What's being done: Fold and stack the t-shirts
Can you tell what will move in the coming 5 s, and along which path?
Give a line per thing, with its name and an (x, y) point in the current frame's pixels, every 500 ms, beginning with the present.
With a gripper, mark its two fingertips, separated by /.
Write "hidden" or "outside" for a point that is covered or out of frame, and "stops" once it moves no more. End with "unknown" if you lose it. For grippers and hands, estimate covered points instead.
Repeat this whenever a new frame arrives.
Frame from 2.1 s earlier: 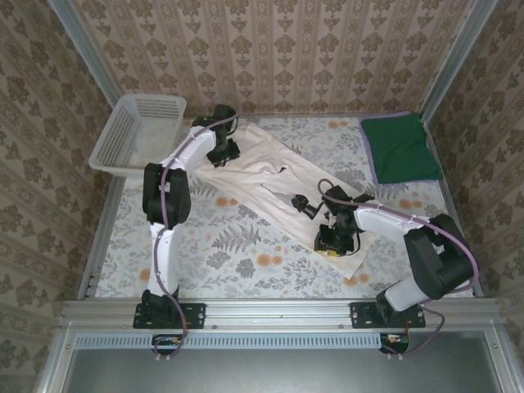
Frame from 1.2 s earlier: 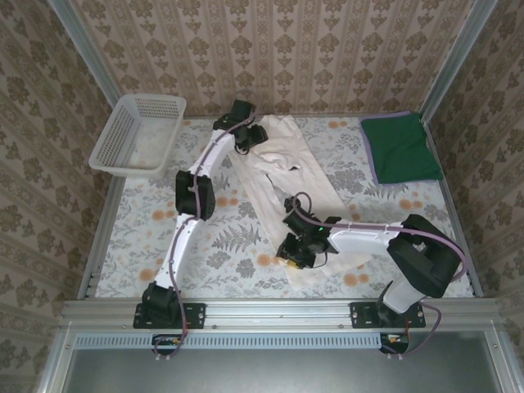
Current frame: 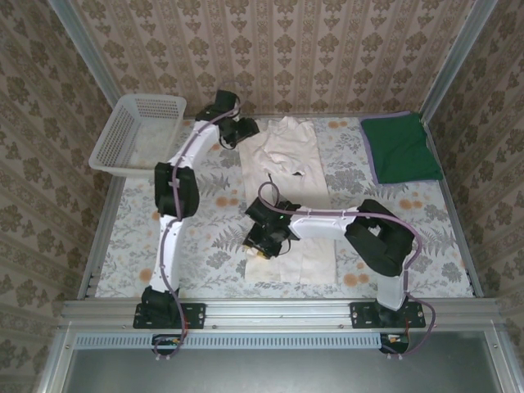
white t-shirt: (287, 205) (291, 205) (283, 204) (274, 199) (274, 198) (273, 198) (273, 198) (273, 198) (273, 198) (274, 201) (276, 207)
robot's left gripper: (243, 140)/(255, 133) (244, 163)/(253, 160) (241, 151)/(249, 148) (233, 145)/(248, 139) (226, 119)/(246, 109) (234, 199)/(248, 195) (225, 263)/(237, 261) (230, 277)/(241, 274) (231, 279)/(240, 277) (235, 276)/(235, 276) (229, 280)/(229, 280)
robot's right gripper: (249, 247)/(259, 253) (254, 250)/(264, 257) (244, 249)/(254, 256) (232, 244)/(243, 251) (229, 218)/(247, 227) (319, 224)/(331, 231) (321, 270)/(332, 274) (316, 270)/(326, 274) (319, 271)/(322, 272) (321, 273)/(322, 273) (320, 286)/(320, 286)

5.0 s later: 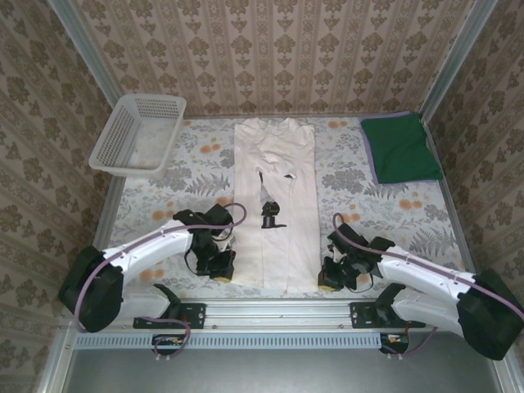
white t-shirt: (276, 207) (276, 196) (275, 179) (274, 173) (274, 172) (274, 171) (274, 171) (274, 173) (276, 193) stops
robot's left gripper: (229, 280)/(229, 280) (240, 229)/(240, 229) (238, 184)/(238, 184) (233, 180)/(233, 180) (234, 172)/(234, 172) (223, 171)/(235, 163) (247, 208)/(252, 206) (235, 220)/(241, 219) (224, 239)/(231, 238) (235, 200)/(242, 198) (243, 201)/(249, 199)
robot's right gripper: (319, 286)/(320, 286) (312, 231)/(313, 231) (313, 195)/(314, 196) (308, 180)/(309, 181) (310, 173)/(310, 174) (311, 165)/(321, 176) (298, 202)/(303, 207) (307, 214)/(313, 219) (306, 236)/(316, 243) (313, 208)/(318, 213) (316, 202)/(319, 206)

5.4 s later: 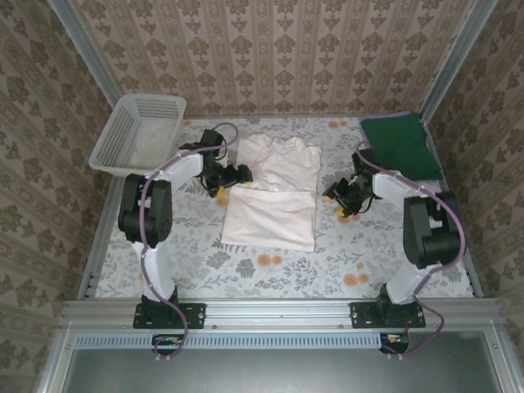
white t-shirt: (273, 194) (273, 194) (273, 194) (273, 194) (274, 195) (274, 194) (275, 195) (277, 198) (280, 206) (283, 211) (280, 204)
robot's left gripper: (227, 193)/(249, 184) (202, 194)/(225, 185) (210, 248)/(223, 240) (221, 242)/(229, 235) (223, 247)/(231, 241) (223, 246)/(235, 238) (222, 250)/(231, 243) (223, 249)/(228, 246) (227, 239)/(227, 239) (224, 255)/(224, 255) (225, 261)/(225, 261)
robot's right gripper: (324, 200)/(334, 211) (322, 214)/(334, 225) (307, 246)/(321, 252) (306, 246)/(318, 252) (312, 249)/(316, 251) (311, 247)/(312, 247) (314, 251)/(314, 251) (314, 251)/(315, 252) (316, 254)/(317, 254) (317, 276)/(317, 276) (319, 276)/(319, 276)

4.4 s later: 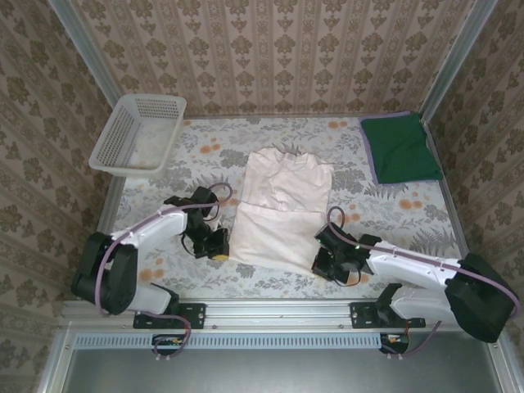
white t-shirt: (283, 212) (281, 205) (279, 198) (278, 193) (278, 188) (278, 188) (269, 205) (264, 222) stops
robot's left gripper: (226, 256)/(226, 256) (222, 264)/(222, 264) (235, 200)/(235, 200) (238, 160)/(238, 160) (224, 148)/(231, 139) (255, 167)/(263, 163) (243, 221)/(250, 218) (223, 230)/(234, 226) (243, 201)/(248, 199) (223, 194)/(234, 187) (254, 205)/(259, 202)
robot's right gripper: (317, 273)/(317, 273) (318, 280)/(319, 281) (325, 228)/(325, 229) (320, 176)/(320, 177) (319, 152)/(328, 162) (292, 187)/(296, 190) (286, 221)/(290, 223) (278, 238)/(287, 243) (293, 203)/(295, 205) (291, 194)/(299, 202) (280, 233)/(281, 233)

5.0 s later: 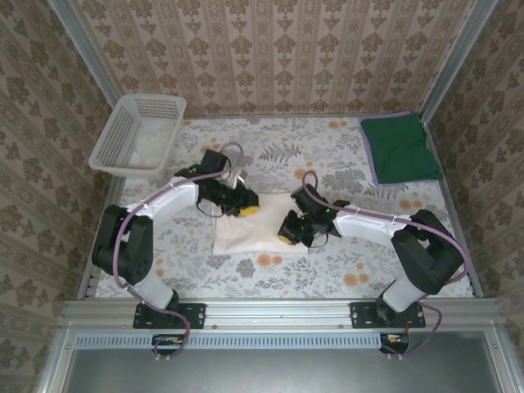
white t-shirt: (260, 223) (260, 223) (261, 224) (264, 226) (266, 227) (266, 227) (266, 225) (284, 208) (312, 170) (335, 152) (357, 138)
robot's left gripper: (256, 210)/(260, 207) (257, 244)/(261, 243) (230, 252)/(237, 252) (206, 231)/(220, 227) (223, 219)/(243, 215) (218, 233)/(240, 228) (206, 218)/(230, 213) (202, 223)/(227, 218) (203, 226)/(228, 221) (201, 224)/(226, 217) (206, 221)/(230, 214)
robot's right gripper: (280, 236)/(281, 236) (278, 242)/(279, 243) (281, 244)/(284, 246) (290, 230)/(301, 240) (307, 218)/(328, 228) (295, 223)/(312, 226) (299, 224)/(301, 225) (313, 196)/(314, 196) (337, 146)/(339, 147) (360, 109)/(361, 110) (379, 110)/(380, 111)

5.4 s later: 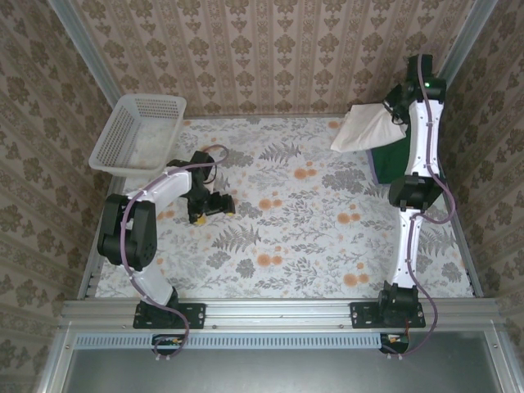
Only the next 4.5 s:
white t-shirt: (373, 128) (388, 128) (391, 136) stops
robot's left gripper: (206, 222)/(229, 215) (205, 222)/(229, 216) (206, 223)/(230, 217) (206, 222)/(232, 217) (198, 182)/(228, 179) (152, 175)/(186, 167) (130, 214)/(161, 204) (141, 220)/(171, 214) (149, 196)/(178, 192) (155, 190)/(183, 187)
robot's right gripper: (391, 110)/(392, 112) (409, 109)/(410, 110) (409, 102)/(428, 110) (403, 94)/(433, 105) (373, 83)/(410, 91) (339, 122)/(375, 123) (355, 214)/(387, 215) (368, 195)/(399, 198) (357, 189)/(386, 191) (353, 180)/(382, 181)

